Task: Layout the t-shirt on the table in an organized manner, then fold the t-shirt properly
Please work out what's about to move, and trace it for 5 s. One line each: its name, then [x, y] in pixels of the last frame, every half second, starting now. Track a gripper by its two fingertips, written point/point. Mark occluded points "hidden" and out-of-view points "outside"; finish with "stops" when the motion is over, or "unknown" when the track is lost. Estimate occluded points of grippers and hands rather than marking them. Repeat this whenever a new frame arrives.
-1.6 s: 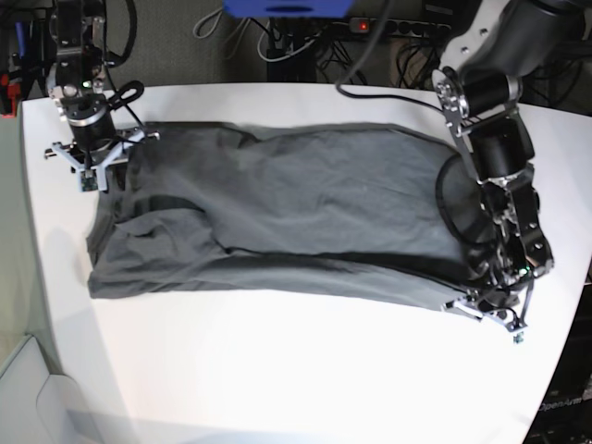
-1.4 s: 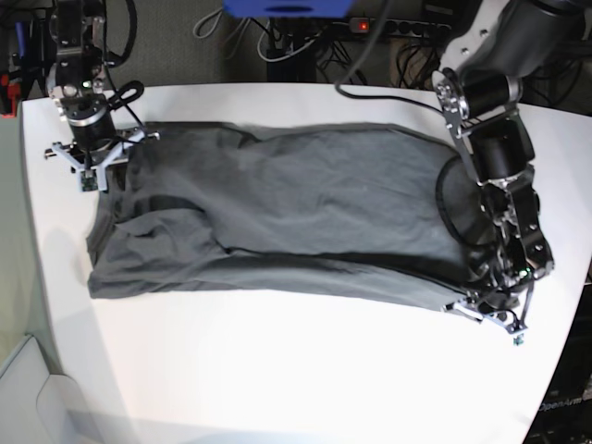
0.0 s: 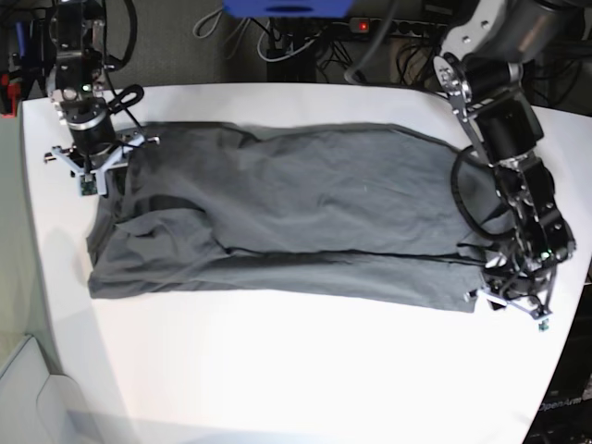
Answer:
robot's left gripper: [505, 296]/[488, 302] [500, 283]/[484, 289] [491, 274]/[475, 280] [480, 287]/[469, 291] [482, 288]/[468, 293] [482, 294]/[468, 299] [478, 295]/[473, 296] [476, 296]/[475, 296] [471, 343]/[470, 344] [473, 385]/[472, 385] [508, 383]/[501, 390]
robot's right gripper: [127, 191]/[114, 193] [127, 184]/[114, 186] [126, 189]/[114, 191] [126, 189]/[114, 190] [126, 189]/[114, 190] [126, 189]/[114, 190] [126, 189]/[114, 190] [126, 192]/[113, 194] [126, 193]/[113, 195] [116, 196]/[103, 198] [116, 181]/[103, 183]

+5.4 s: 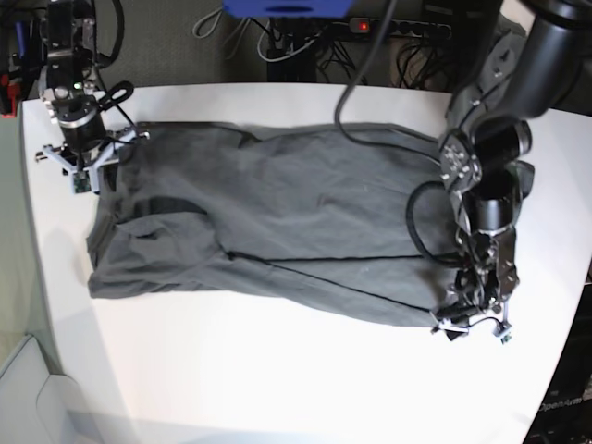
dark grey t-shirt: [302, 216] [302, 216] [302, 216] [303, 216] [313, 212] [335, 204] [339, 203] [339, 203] [339, 203] [334, 207] [327, 212]
robot's left gripper: [478, 314]/[452, 333] [473, 308]/[459, 317] [418, 254]/[403, 259] [450, 239]/[434, 243] [466, 212]/[450, 214] [494, 198]/[479, 201] stops
robot's right gripper: [117, 187]/[104, 189] [188, 190]/[175, 193] [173, 200]/[150, 206] [152, 221]/[128, 227] [151, 227]/[125, 234] [177, 220]/[150, 229] [181, 231]/[154, 240] [201, 229]/[176, 242] [196, 249]/[194, 250] [211, 338]/[209, 339] [222, 381]/[220, 382]

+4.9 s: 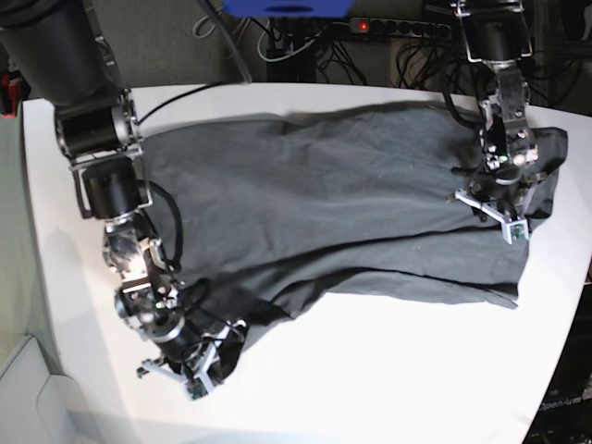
dark grey t-shirt: [328, 212] [324, 215] [324, 215] [326, 212] [328, 211] [329, 212] [331, 217] [328, 220] [307, 220] [302, 220] [302, 220]
robot's left gripper: [494, 199]/[479, 203] [494, 199]/[479, 203] [494, 200]/[479, 203] [492, 192]/[476, 195] [497, 247]/[481, 251] [453, 252]/[453, 252] [459, 276]/[459, 276] [473, 293]/[472, 293] [479, 316]/[479, 316] [459, 247]/[459, 248] [452, 229]/[452, 229]
robot's right gripper: [220, 376]/[218, 377] [227, 394]/[214, 400] [222, 358]/[196, 366] [226, 267]/[201, 276] [213, 267]/[191, 275] [211, 267]/[195, 274] [208, 267]/[191, 273] [195, 265]/[179, 271] [161, 263]/[145, 270] [227, 311]/[210, 319] [259, 328]/[246, 333]

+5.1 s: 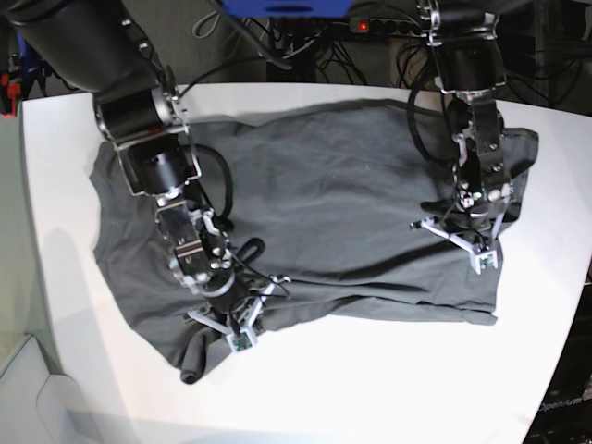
dark grey t-shirt: [302, 220] [303, 220] [311, 216] [323, 209] [326, 204] [330, 200] [331, 196] [331, 193] [330, 180] stops
robot's left gripper: [452, 229]/[452, 229] [454, 225]/[454, 225] [465, 202]/[464, 202] [486, 175]/[486, 175] [481, 167]/[481, 167] [501, 206]/[500, 206] [489, 207]/[489, 207] [481, 189]/[481, 189] [493, 169]/[493, 169] [493, 244]/[492, 244] [425, 243]/[424, 243]
robot's right gripper: [260, 325]/[257, 327] [267, 328]/[266, 328] [259, 307]/[258, 308] [267, 314]/[266, 315] [252, 285]/[252, 285] [220, 259]/[219, 259] [208, 228]/[207, 229] [207, 189]/[206, 189] [193, 172]/[192, 172] [212, 186]/[212, 187] [213, 186]/[212, 186]

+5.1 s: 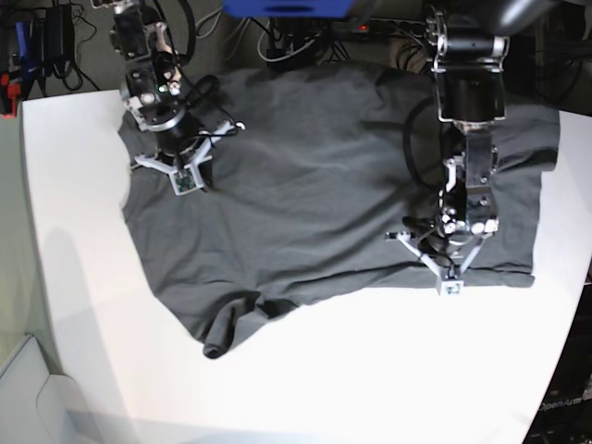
robot's left gripper: [423, 247]/[423, 247] [423, 255]/[422, 255] [418, 275]/[417, 275] [413, 270]/[413, 270] [420, 328]/[419, 328] [411, 329]/[411, 329] [377, 278]/[377, 278] [399, 282]/[398, 282] [441, 353]/[440, 353] [390, 304]/[390, 303] [406, 271]/[406, 271]

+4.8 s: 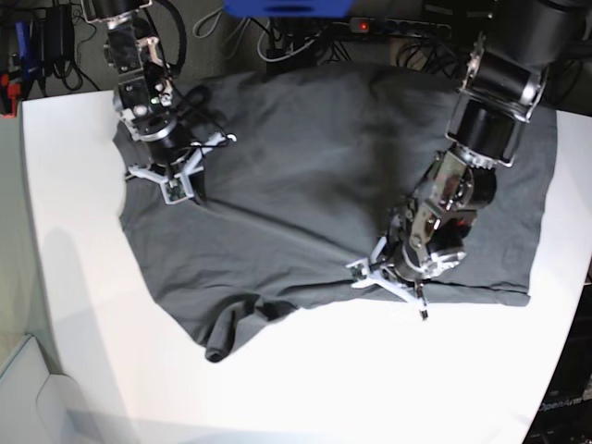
robot's left gripper: [392, 279]/[392, 279] [408, 293]/[408, 293] [428, 364]/[427, 364] [470, 338]/[470, 338] [432, 248]/[431, 248] [432, 230]/[432, 230] [430, 195]/[430, 195] [431, 177]/[431, 176] stops
robot's right gripper: [205, 192]/[204, 193] [205, 192]/[204, 193] [201, 192]/[200, 192] [201, 196]/[200, 196] [195, 248]/[194, 248] [200, 225]/[199, 226] [211, 175]/[210, 175] [209, 183]/[208, 183] [197, 292]/[195, 293] [264, 254]/[261, 257] [244, 271]/[241, 273]

